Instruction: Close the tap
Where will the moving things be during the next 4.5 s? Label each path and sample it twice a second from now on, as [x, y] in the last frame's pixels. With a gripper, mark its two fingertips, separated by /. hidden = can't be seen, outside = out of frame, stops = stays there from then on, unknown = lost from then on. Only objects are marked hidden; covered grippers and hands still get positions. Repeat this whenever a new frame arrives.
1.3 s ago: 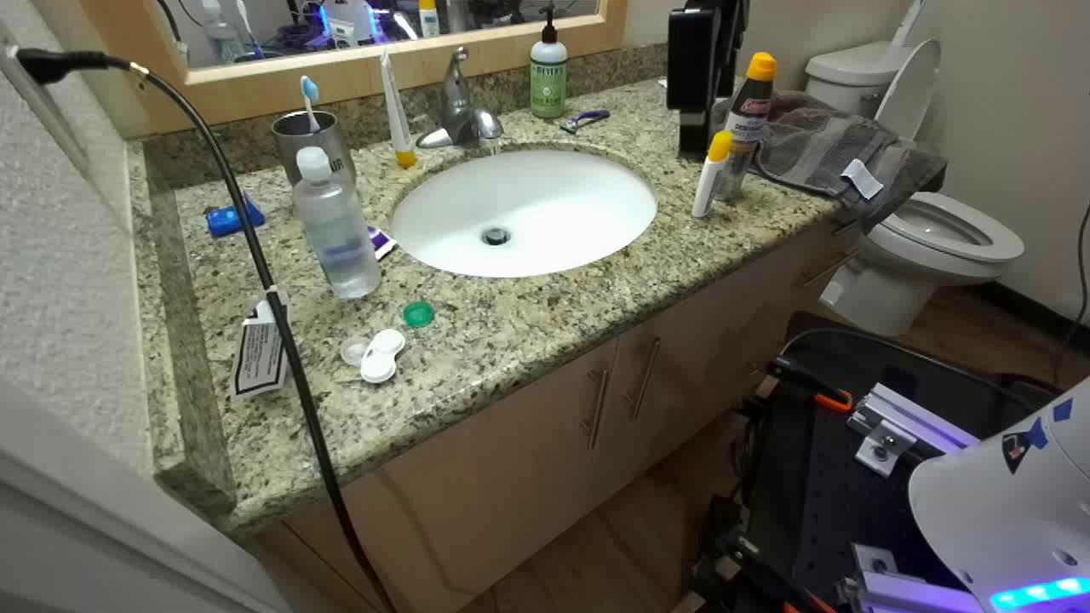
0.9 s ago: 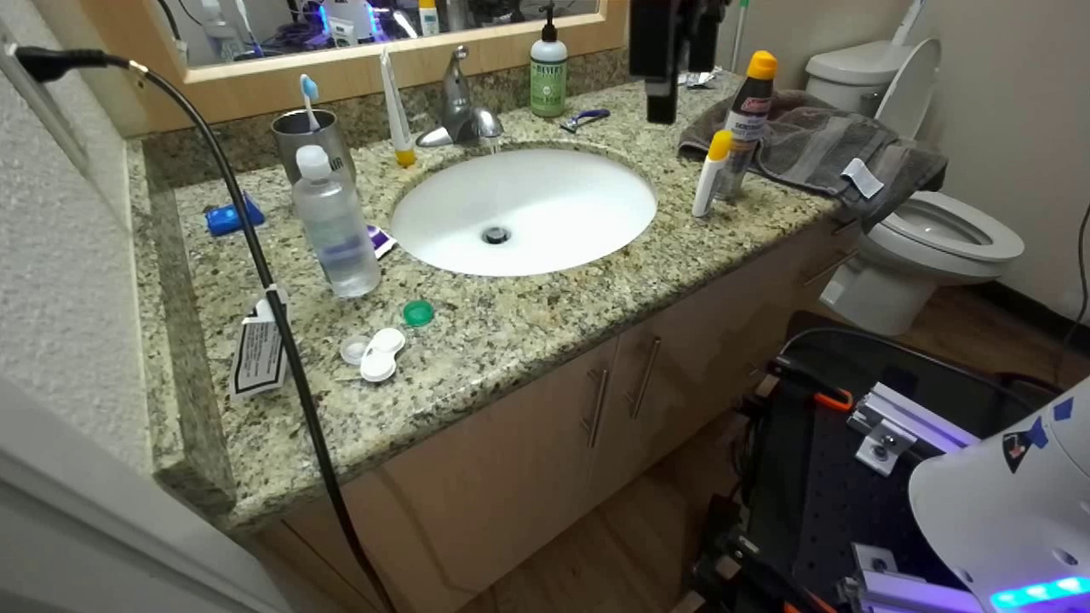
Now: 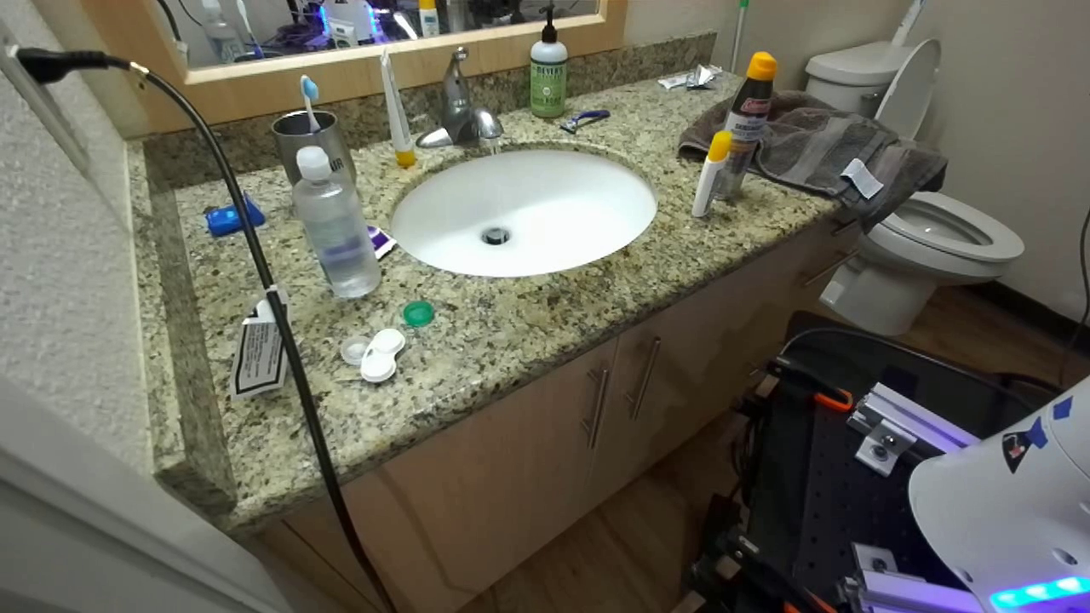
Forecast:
black robot gripper: outside outside outside [459, 75]/[524, 63] [451, 78]/[516, 68] [447, 63]/[512, 58] [443, 49]/[508, 48] [447, 38]/[513, 40] [457, 40]/[522, 40] [465, 53]/[528, 49]

